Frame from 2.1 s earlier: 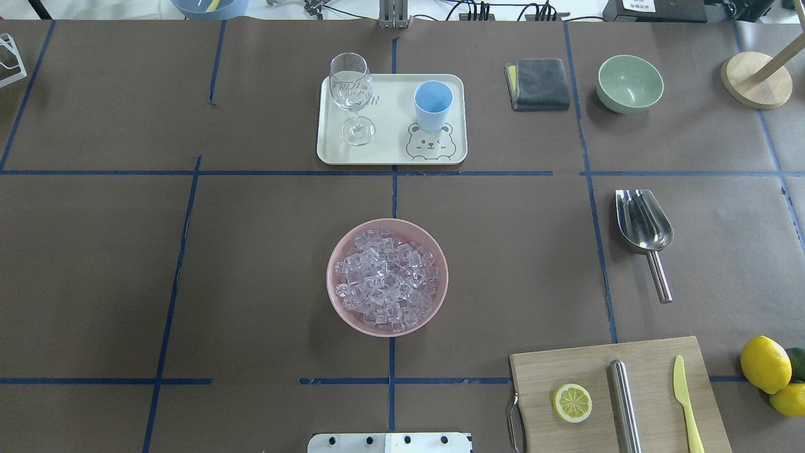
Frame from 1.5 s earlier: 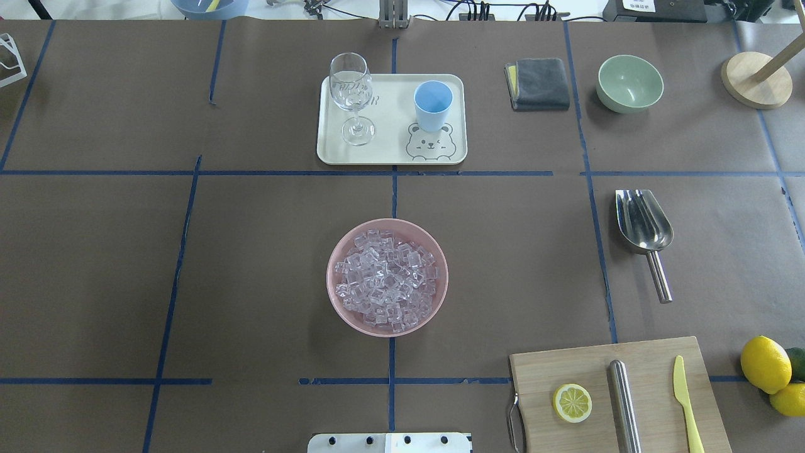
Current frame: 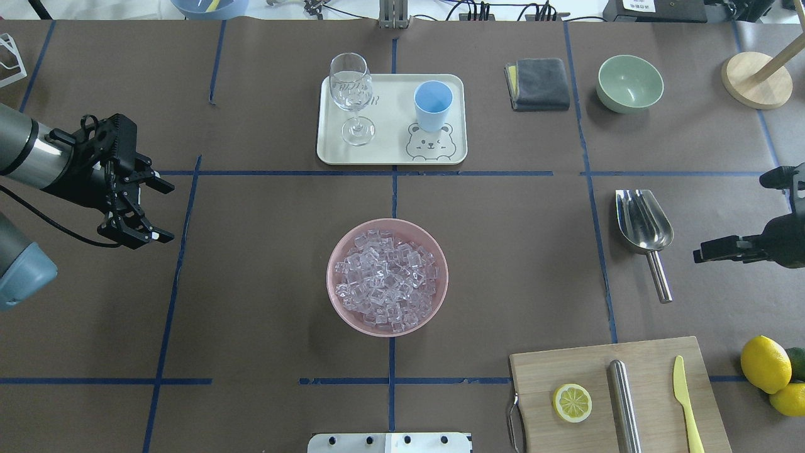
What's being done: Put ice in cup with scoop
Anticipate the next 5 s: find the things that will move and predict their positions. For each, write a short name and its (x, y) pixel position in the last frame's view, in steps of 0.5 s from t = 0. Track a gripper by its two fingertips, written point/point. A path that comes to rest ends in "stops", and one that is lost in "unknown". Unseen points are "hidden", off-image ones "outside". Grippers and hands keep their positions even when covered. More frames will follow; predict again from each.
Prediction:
metal scoop: (645, 234) (645, 234) (645, 234) (645, 234) (641, 231) (638, 217) (640, 202) (626, 202) (586, 226) (529, 248) (463, 256)
robot's left gripper: (169, 194)/(168, 238) (181, 199)/(178, 245) (186, 198)/(183, 243) (189, 197)/(186, 242) (192, 196)/(189, 241) (215, 196)/(211, 242) (253, 216)/(248, 262) (278, 234)/(272, 279) (297, 258)/(290, 302) stops
robot's right gripper: (696, 257)/(741, 257) (650, 281)/(695, 282) (634, 292)/(679, 290) (636, 292)/(666, 290) (645, 283)/(655, 283) (653, 271)/(664, 268) (671, 252)/(681, 247) (668, 256)/(676, 248) (636, 285)/(643, 276) (578, 300)/(585, 290) (516, 307)/(524, 296)

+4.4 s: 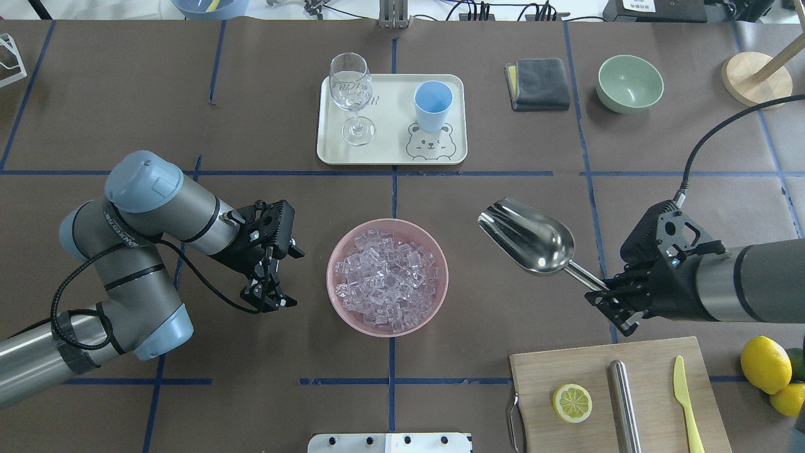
metal scoop: (540, 247) (471, 255) (442, 265) (446, 275) (441, 282) hidden hidden hidden hidden (396, 277) (394, 277)
robot's left gripper: (298, 260)/(291, 304) (298, 261)/(291, 305) (302, 263)/(293, 308) (305, 257)/(299, 301) (306, 256)/(301, 301) (314, 252)/(310, 296) (318, 257)/(313, 301) stops
robot's right gripper: (587, 299)/(594, 289) (524, 305)/(532, 295) (496, 317)/(504, 305) (507, 316)/(515, 303) (508, 316)/(515, 302) (507, 316)/(513, 302) (503, 314)/(509, 300) (498, 314)/(504, 300) (490, 314)/(494, 299) (481, 310)/(486, 296) (471, 307)/(476, 294)

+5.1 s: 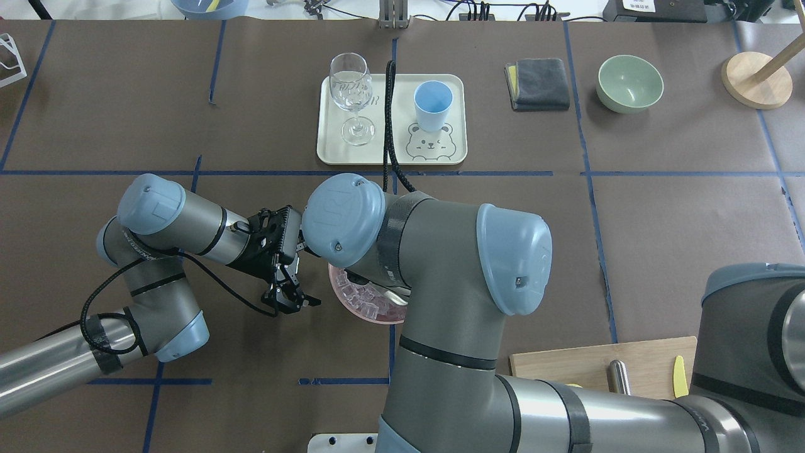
metal scoop: (394, 277) (397, 277) (404, 277) (403, 274) (403, 272) (407, 266) (416, 259) (456, 230) (485, 174) (476, 131) (459, 116)
robot's left gripper: (321, 259)/(316, 303) (323, 258)/(317, 303) (325, 259)/(319, 304) (327, 260)/(321, 305) (331, 258)/(325, 304) (332, 258)/(325, 304) (331, 258)/(325, 304) (326, 256)/(320, 302) (315, 247)/(309, 292) (275, 233)/(271, 279) (253, 225)/(249, 271)
robot's right gripper: (470, 307)/(474, 294) (468, 311)/(473, 299) (475, 314)/(479, 303) (473, 321)/(478, 310) (465, 318)/(470, 307) (462, 316)/(467, 305) (468, 316)/(474, 305) (513, 288)/(520, 278) (530, 234)/(540, 226) (513, 194)/(522, 188) (491, 172)/(501, 167)

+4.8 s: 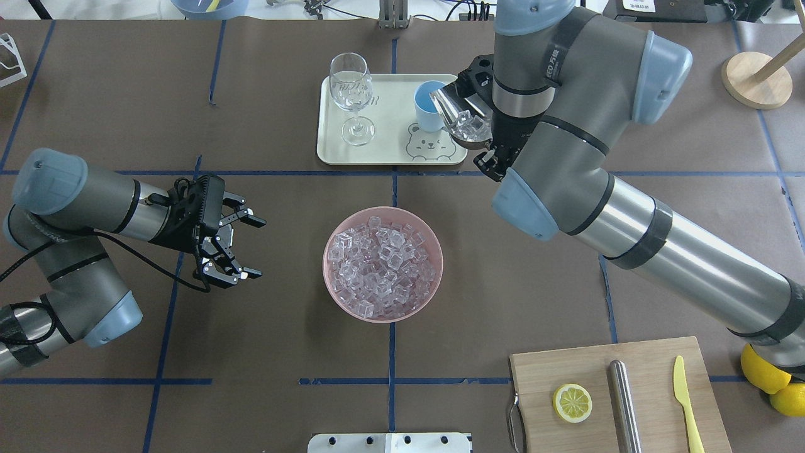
metal scoop: (469, 123) (444, 104) hidden hidden hidden hidden hidden (579, 146) (594, 165) (624, 199) (651, 233)
robot's right gripper: (499, 180)/(509, 175) (486, 158)/(496, 153) (513, 149)/(522, 141) (529, 143)/(539, 135) (534, 134)/(542, 125) (549, 129)/(556, 119) (554, 137)/(561, 127) (587, 190)/(598, 183) (619, 240)/(632, 238) (647, 277)/(660, 277) (655, 296)/(667, 296)

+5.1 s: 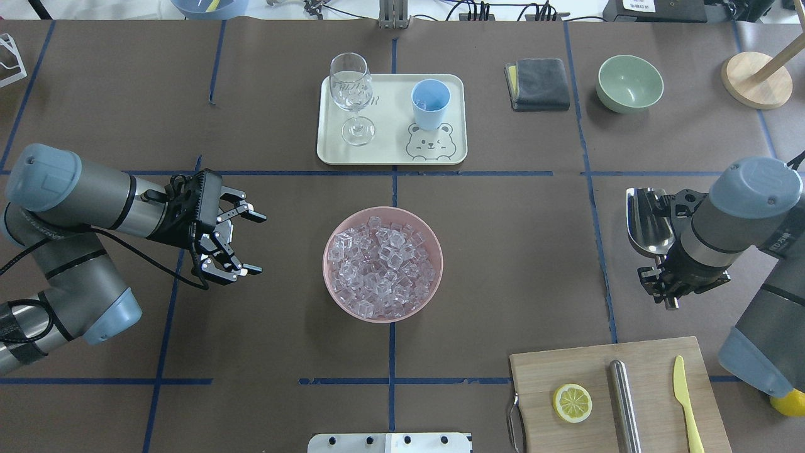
robot's left gripper: (263, 224)/(258, 271) (263, 224)/(258, 271) (263, 223)/(258, 271) (261, 223)/(256, 271) (250, 212)/(247, 260) (209, 186)/(210, 233) (99, 142)/(114, 186) outside/(8, 158) outside outside outside
robot's right gripper: (655, 300)/(666, 300) (652, 308)/(663, 307) (651, 308)/(663, 308) (643, 308)/(669, 307) (635, 292)/(686, 291) (666, 249)/(720, 255) (729, 199)/(784, 212) (749, 189)/(804, 201) (767, 182)/outside outside outside

